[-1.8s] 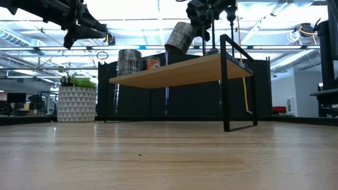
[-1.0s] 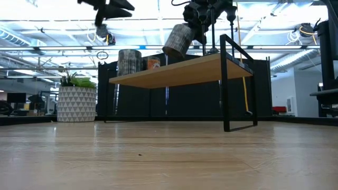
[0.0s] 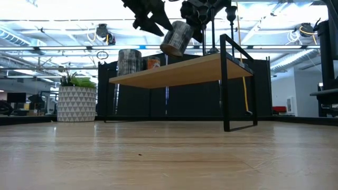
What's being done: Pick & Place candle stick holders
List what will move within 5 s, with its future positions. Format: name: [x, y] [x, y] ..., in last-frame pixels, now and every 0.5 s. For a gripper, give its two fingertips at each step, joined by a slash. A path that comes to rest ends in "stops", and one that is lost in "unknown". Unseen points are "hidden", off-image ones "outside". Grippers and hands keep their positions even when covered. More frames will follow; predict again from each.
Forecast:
gray weathered cylindrical candle holder: [177, 40] [176, 39] [170, 35] [164, 35] [161, 40] [161, 46] [161, 52] [161, 56] [161, 60] stops
robot's left gripper: [164, 35]/[172, 29] [170, 39]/[181, 31] [172, 39]/[182, 32] [169, 40]/[180, 35] [162, 41]/[177, 36] [166, 49]/[182, 46] [162, 56]/[179, 55] [159, 62]/[178, 62] [159, 61]/[179, 62] [158, 54]/[178, 55] [152, 39]/[172, 40]
robot's right gripper: [180, 39]/[180, 39] [178, 37]/[178, 37] [175, 32]/[175, 32] [176, 34]/[176, 34] [183, 34]/[184, 36] [184, 34]/[184, 36] [185, 35]/[186, 37] stops

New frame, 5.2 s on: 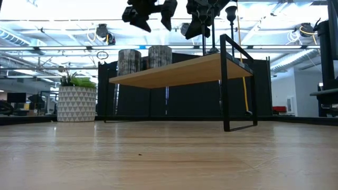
robot's left gripper: [151, 29]/[170, 28] [156, 21]/[174, 13] [169, 35]/[176, 31] [178, 49]/[178, 49] [173, 52]/[174, 52] [169, 56]/[169, 55] [153, 12]/[153, 12] [124, 10]/[124, 10] [103, 14]/[103, 14] [88, 18]/[88, 18] [84, 28]/[83, 27]
robot's right gripper: [186, 36]/[187, 38] [186, 36]/[187, 38] [186, 36]/[187, 38] [187, 36]/[187, 38] [187, 36]/[187, 38] [187, 36]/[187, 38] [189, 37]/[189, 38] [202, 18]/[202, 19] [227, 9]/[227, 9] [246, 11]/[246, 11] [259, 22]/[259, 22]

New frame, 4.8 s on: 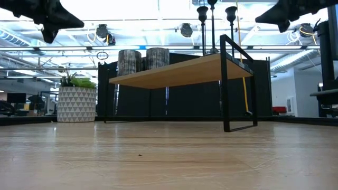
robot's left gripper: [85, 25]/[85, 25] [81, 28]/[81, 27] [80, 51]/[80, 51] [77, 51]/[76, 49] [78, 52]/[77, 50] [74, 49]/[72, 48] stops
robot's right gripper: [254, 20]/[254, 20] [264, 26]/[264, 26] [266, 39]/[266, 39] [260, 63]/[260, 63] [261, 75]/[261, 75] [259, 75]/[259, 75] [256, 69]/[256, 69] stops

